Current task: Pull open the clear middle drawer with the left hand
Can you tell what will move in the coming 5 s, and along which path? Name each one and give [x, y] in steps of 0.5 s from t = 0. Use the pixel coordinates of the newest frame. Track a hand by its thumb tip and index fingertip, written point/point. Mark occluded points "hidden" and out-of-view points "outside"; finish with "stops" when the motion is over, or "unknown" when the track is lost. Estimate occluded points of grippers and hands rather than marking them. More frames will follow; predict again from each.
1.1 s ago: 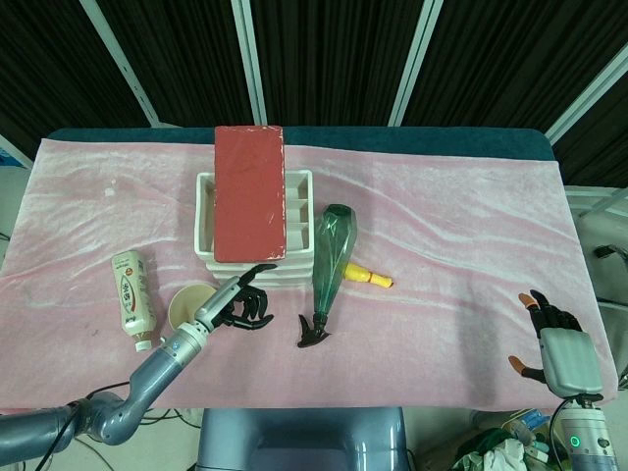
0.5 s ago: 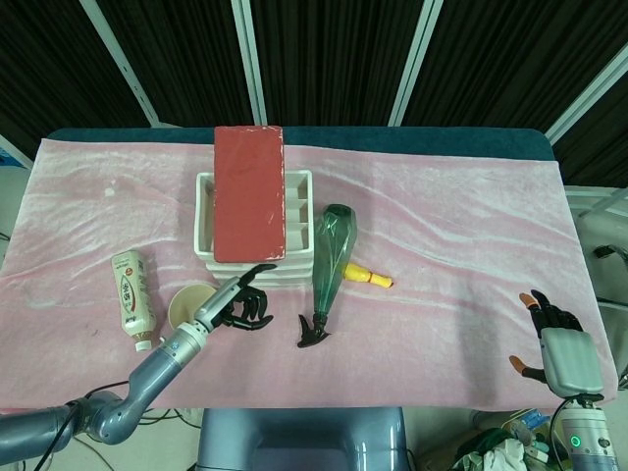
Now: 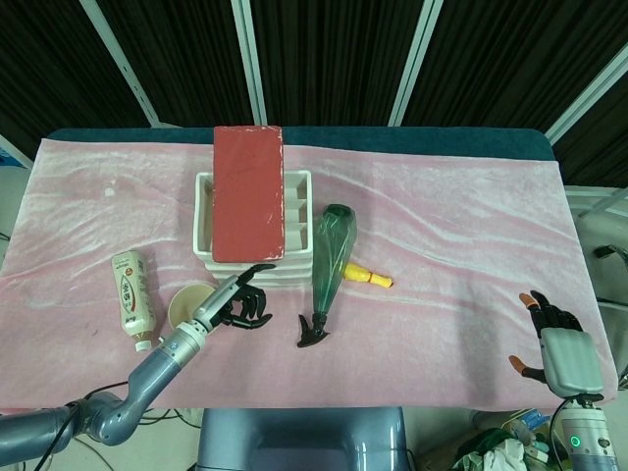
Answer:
clear plastic middle drawer: [257, 242] [257, 242] [258, 242] [259, 244] [260, 247] [261, 254] [262, 265] [263, 274] [265, 285] [266, 291] [266, 291]
left robot hand: [272, 315]/[276, 266] [271, 315]/[275, 265] [272, 315]/[276, 265] [274, 321]/[277, 267] [276, 330]/[279, 272] [276, 341]/[281, 282] [277, 353]/[285, 293] [275, 365]/[285, 304] [274, 377]/[288, 315] [274, 387]/[293, 326] [263, 399]/[286, 338]

